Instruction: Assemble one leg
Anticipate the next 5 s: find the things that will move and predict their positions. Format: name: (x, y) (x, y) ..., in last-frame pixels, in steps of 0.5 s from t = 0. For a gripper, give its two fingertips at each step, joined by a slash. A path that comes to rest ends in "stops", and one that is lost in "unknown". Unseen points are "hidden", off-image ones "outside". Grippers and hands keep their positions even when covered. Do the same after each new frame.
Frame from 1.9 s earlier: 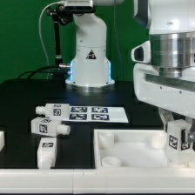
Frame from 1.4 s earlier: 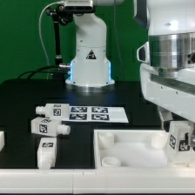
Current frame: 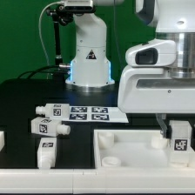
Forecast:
gripper: (171, 138)/(190, 138) (170, 136)/(186, 140) (173, 135)/(181, 141) (163, 133)/outside (158, 136)/outside (158, 140)/outside (169, 138)/(187, 140) (173, 138)/(185, 143) (174, 137)/(182, 144) (162, 136)/outside (157, 142)/outside

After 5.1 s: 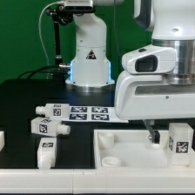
gripper: (157, 143)/outside (168, 142)/(186, 142) (172, 139)/(187, 144) (176, 139)/(182, 147) (172, 137)/outside (162, 140)/outside (167, 143)/outside (172, 142)/(190, 144) (175, 141)/(187, 147) (178, 140)/(185, 147) (169, 136)/outside

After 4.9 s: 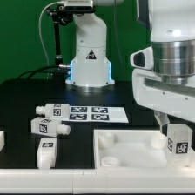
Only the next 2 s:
white table leg with markers: (179, 145) (179, 145) (179, 145) (172, 145) (166, 145)
white square tabletop: (143, 152) (143, 152) (143, 152) (137, 150) (132, 149)
gripper: (170, 135)/outside (163, 138)/outside (159, 142)/outside (168, 141)/(186, 143) (159, 139)/(176, 143)

